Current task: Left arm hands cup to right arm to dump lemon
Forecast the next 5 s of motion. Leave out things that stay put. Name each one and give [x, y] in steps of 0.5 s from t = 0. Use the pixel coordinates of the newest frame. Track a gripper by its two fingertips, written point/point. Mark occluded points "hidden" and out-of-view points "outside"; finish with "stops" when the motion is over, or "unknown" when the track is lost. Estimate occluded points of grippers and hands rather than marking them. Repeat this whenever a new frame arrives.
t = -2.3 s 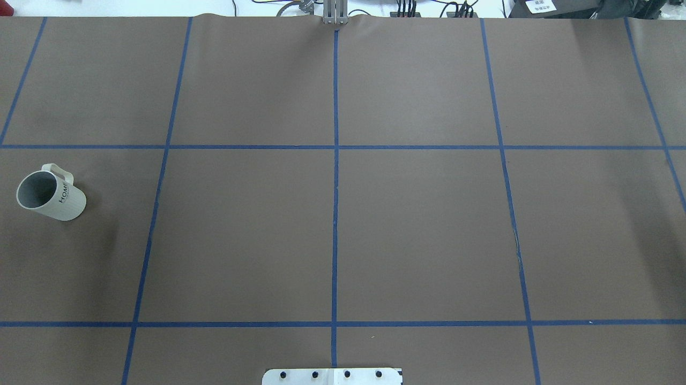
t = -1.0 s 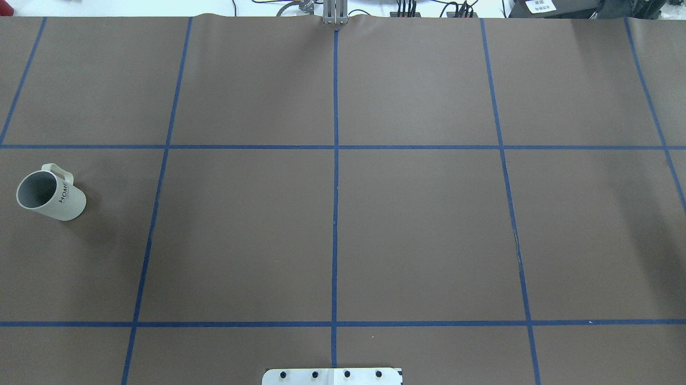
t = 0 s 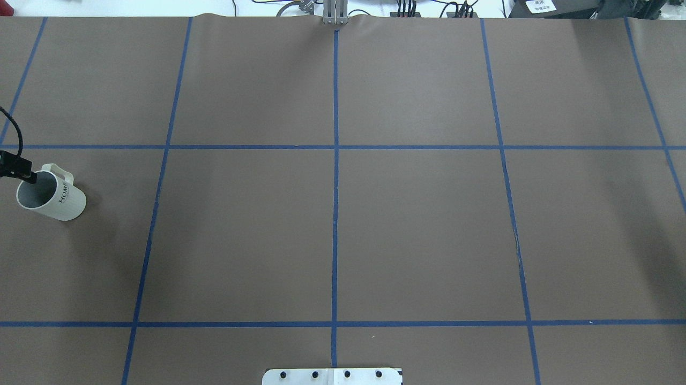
white mug: [53, 195] [53, 195] [53, 195] [65, 190] [73, 148] [103, 91] [155, 71] [221, 85] [268, 85] [312, 91] [339, 104]
robot's left gripper: outside/[35, 180] [1, 195]/[43, 192] [18, 192]/[41, 191] [39, 194]/[40, 194] [45, 148]/[46, 147] [73, 90]/[75, 90] [126, 74]/[128, 73] [195, 90]/[196, 89] [249, 88]/[250, 87] [288, 94]/[290, 92] [318, 107]/[319, 106]
robot's right gripper: outside outside outside outside [665, 99]/outside [561, 83]/[599, 71] [466, 90]/[503, 72] [406, 114]/[442, 91] [361, 145]/[399, 118] [349, 157]/[387, 130] [344, 157]/[382, 130]

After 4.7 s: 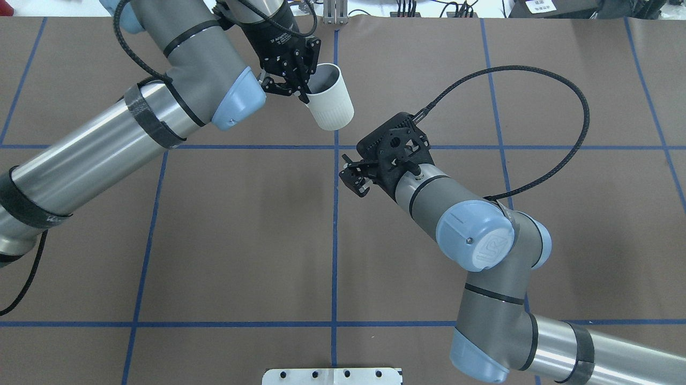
white mug: [329, 96] [345, 108] [354, 118] [360, 125] [363, 128] [364, 133] [363, 134] [363, 133] [366, 131] [432, 112] [549, 94]
robot's left gripper: [304, 99]/[305, 98] [323, 111]/[324, 110] [331, 121]/[332, 120] [336, 129]/[337, 128] [340, 134]/[342, 133] [343, 139]/[344, 138] [342, 142]/[346, 138] [328, 146]/[359, 123] [310, 130]/[349, 100] [275, 107]/[313, 77] [247, 100]/[284, 71]
robot's right gripper: [347, 157]/[384, 130] [344, 157]/[382, 130] [345, 156]/[383, 130] [346, 155]/[384, 128] [346, 153]/[384, 127] [346, 153]/[384, 127] [345, 150]/[381, 128] [344, 149]/[379, 130] [347, 146]/[383, 127] [406, 128]/[443, 110] [517, 100]/[558, 86]

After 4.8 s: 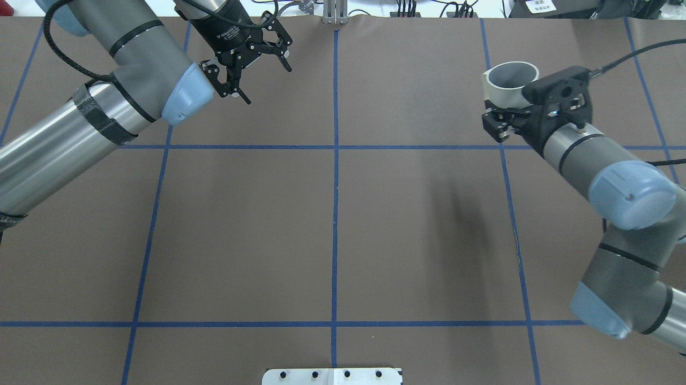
white mug: [512, 91] [628, 99] hidden hidden hidden hidden hidden hidden hidden hidden hidden
robot's left gripper: [252, 100]/[288, 71] [245, 100]/[282, 71] [246, 100]/[283, 71] [247, 100]/[285, 71] [248, 100]/[286, 70] [249, 98]/[287, 69] [245, 90]/[284, 60] [241, 81]/[280, 49] [238, 75]/[277, 43] stops
robot's right gripper: [485, 105]/[525, 89] [595, 108]/[637, 94] outside outside outside outside outside outside outside outside outside

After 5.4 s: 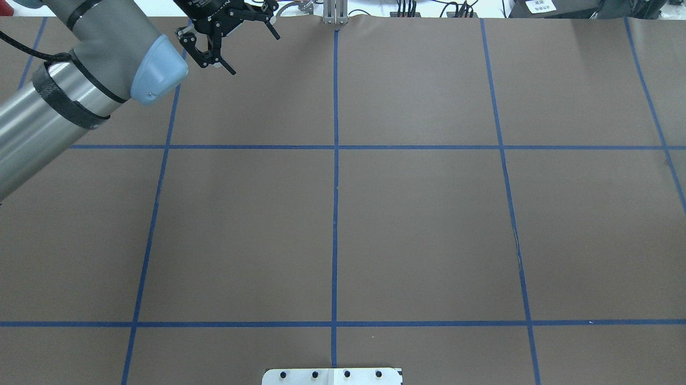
robot's right gripper: outside outside outside outside outside outside outside outside outside outside [651, 36]/outside

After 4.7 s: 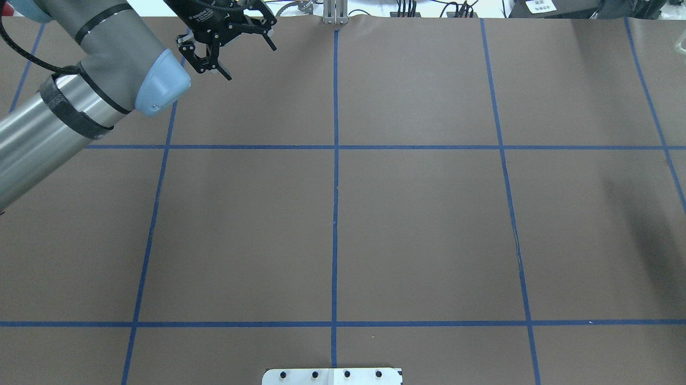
white mug: [684, 42] [642, 25] [538, 38] [463, 52] [427, 62] [407, 73] [391, 77] stops
robot's left gripper: [232, 76]/[272, 49] [231, 76]/[272, 50] [234, 77]/[275, 52] [249, 80]/[290, 54] [267, 82]/[309, 57] [276, 78]/[319, 52] [300, 87]/[343, 62] [330, 87]/[374, 62] [339, 85]/[373, 66] [347, 88]/[372, 75] [354, 89]/[372, 79]
robot's right gripper: outside [614, 41]/[660, 25] [513, 56]/[554, 36] [442, 70]/[481, 48] [408, 78]/[447, 56] [389, 91]/[427, 70] [376, 94]/[413, 72] [371, 93]/[409, 73] stops

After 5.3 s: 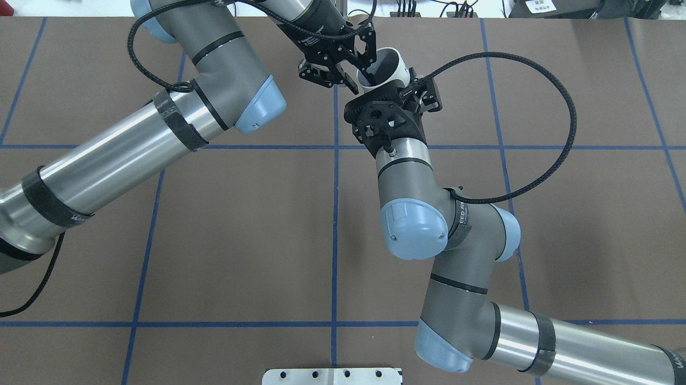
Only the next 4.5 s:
white mug: [388, 76] [389, 76] [389, 77] [383, 70] [368, 45] [326, 8] hidden hidden [132, 12] [82, 55]
robot's left gripper: [357, 90]/[372, 82] [361, 90]/[370, 85] [364, 89]/[365, 88] [359, 82]/[361, 81] [341, 51]/[343, 50] outside outside outside outside [53, 55]/[55, 55]
robot's right gripper: [370, 92]/[409, 73] [370, 92]/[409, 73] [368, 94]/[412, 72] [369, 95]/[413, 73] [370, 95]/[415, 73] [370, 94]/[415, 72] [382, 65]/[429, 44] [428, 19]/[476, 2] [474, 13]/[519, 2] [533, 35]/[574, 32]

